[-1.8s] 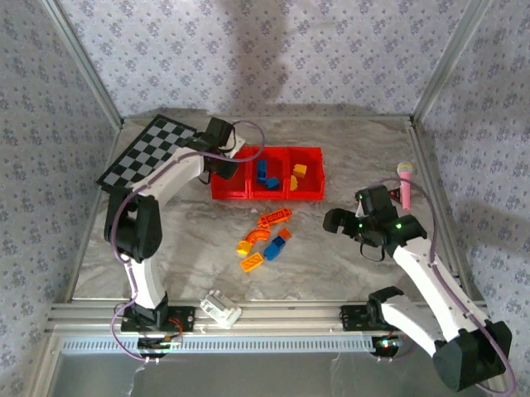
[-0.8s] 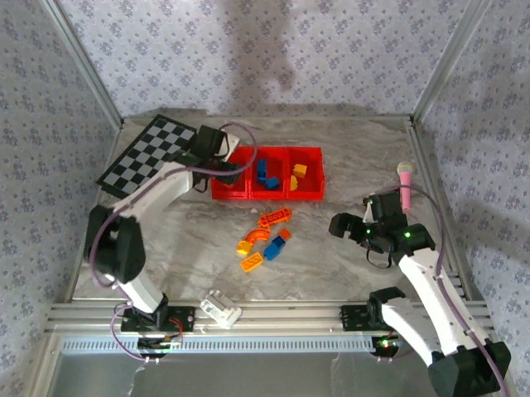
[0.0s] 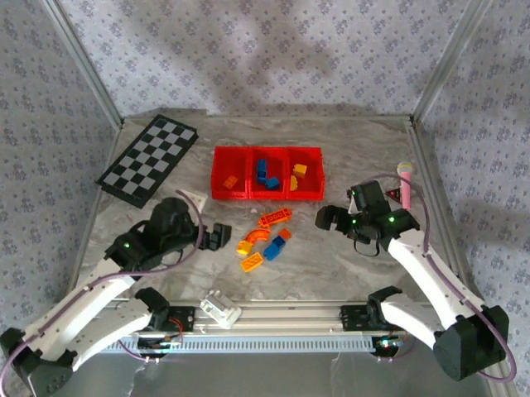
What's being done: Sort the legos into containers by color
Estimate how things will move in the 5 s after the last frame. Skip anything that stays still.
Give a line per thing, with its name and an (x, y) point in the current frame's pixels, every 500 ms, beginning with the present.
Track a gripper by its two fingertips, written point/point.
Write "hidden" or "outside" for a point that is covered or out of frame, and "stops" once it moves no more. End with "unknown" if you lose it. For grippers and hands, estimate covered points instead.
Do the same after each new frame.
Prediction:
yellow rectangular lego brick: (252, 262) hidden hidden hidden hidden hidden hidden hidden hidden (306, 178) (305, 176)
robot's left gripper: (199, 217)/(227, 227) (228, 242)/(253, 260) (239, 252)/(260, 270) (242, 256)/(260, 272) (241, 259)/(256, 273) (247, 265)/(256, 272) (258, 240)/(266, 245) (284, 167)/(292, 169) (297, 168)/(305, 169) (297, 171)/(311, 172) (287, 168)/(314, 175)
robot's right gripper: (320, 221)/(347, 230) (331, 219)/(358, 231) (337, 226)/(363, 239) (337, 226)/(363, 239) (338, 225)/(363, 239) (338, 225)/(362, 240) (339, 225)/(363, 241) (341, 226)/(364, 242) (345, 228)/(370, 244) stops

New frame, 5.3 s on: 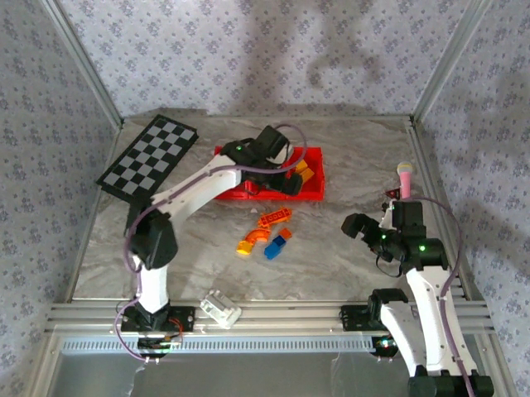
blue lego brick: (272, 251) hidden hidden hidden hidden hidden hidden hidden (274, 165) stops
robot's left gripper: (266, 178)/(294, 187) (252, 231)/(276, 248) (260, 245)/(279, 259) (264, 247)/(279, 259) (266, 252)/(273, 257) (265, 245)/(272, 250) (266, 188)/(274, 191) (268, 167)/(276, 168) (264, 156)/(278, 156) (247, 173)/(273, 177) (258, 218)/(283, 232)
robot's right gripper: (346, 226)/(370, 243) (342, 219)/(363, 237) (342, 222)/(362, 240) (341, 225)/(362, 243) (341, 225)/(362, 243) (342, 225)/(363, 244) (343, 226)/(364, 245) (344, 230)/(366, 249) (345, 234)/(367, 252) (344, 234)/(366, 253) (342, 230)/(363, 248)

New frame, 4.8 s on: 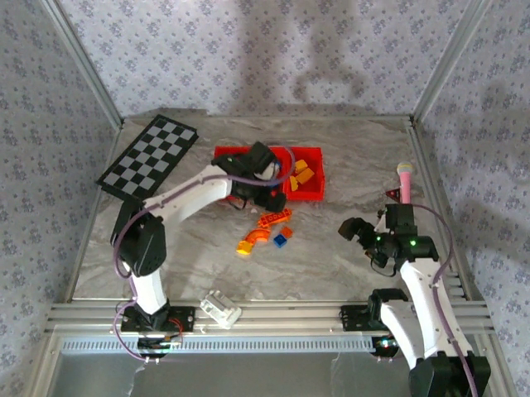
robot's left gripper: (250, 197)/(277, 206) (266, 230)/(288, 247) (278, 232)/(293, 248) (277, 231)/(289, 245) (273, 232)/(284, 244) (274, 235)/(281, 241) (267, 209)/(275, 214) (271, 160)/(279, 162) (262, 159)/(273, 160) (260, 165)/(279, 169) (256, 183)/(276, 190)

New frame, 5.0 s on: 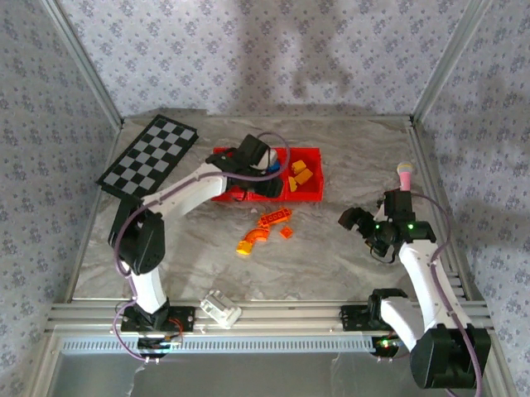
long orange lego piece: (275, 218) (275, 218) (275, 218) (274, 218) (273, 216) (271, 215) (268, 213) (249, 191) (230, 169) (229, 168) (233, 172)
robot's left gripper: (255, 182)/(276, 189) (264, 210)/(281, 225) (268, 209)/(281, 224) (268, 208)/(279, 221) (269, 209)/(277, 220) (270, 212)/(274, 217) (266, 213)/(271, 218) (251, 188)/(258, 192) (226, 158)/(233, 159) (228, 164)/(235, 164) (223, 167)/(240, 167)

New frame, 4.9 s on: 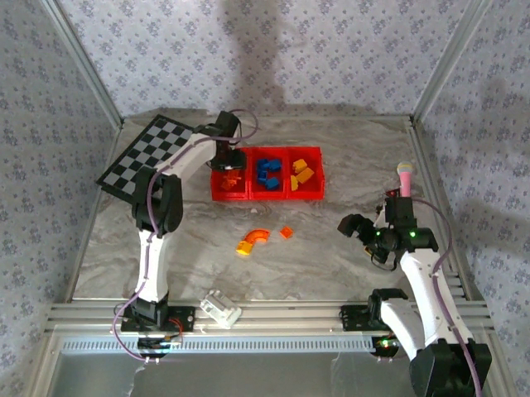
curved orange lego piece: (258, 236) (258, 236) (258, 236) (258, 236) (258, 236) (258, 236) (258, 236) (260, 233) (263, 218) (233, 175) (225, 172)
robot's left gripper: (224, 168)/(240, 168) (215, 169)/(242, 168) (242, 202)/(265, 214) (245, 223)/(259, 240) (245, 231)/(258, 247) (246, 233)/(256, 246) (249, 234)/(256, 243) (250, 235)/(255, 242) (256, 215)/(263, 220) (225, 168)/(233, 169) (220, 171)/(228, 171)

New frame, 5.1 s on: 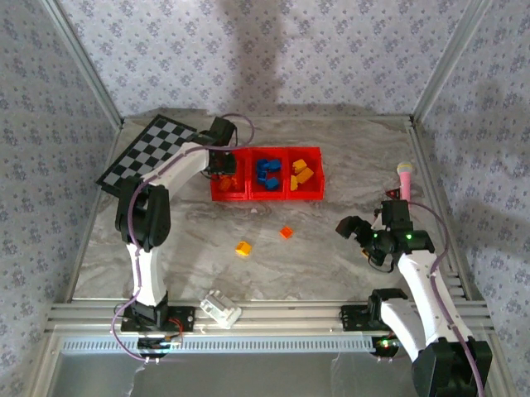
small orange square lego brick: (287, 232) (287, 232) (287, 232) (287, 232) (287, 232) (287, 232) hidden hidden hidden hidden (231, 170)
robot's left gripper: (219, 170)/(227, 170) (215, 169)/(230, 169) (215, 174)/(237, 175) (254, 207)/(281, 217) (280, 220)/(303, 235) (280, 226)/(297, 239) (281, 230)/(292, 238) (279, 229)/(286, 233) (248, 178)/(256, 180) (219, 164)/(226, 164) (225, 163)/(234, 163)

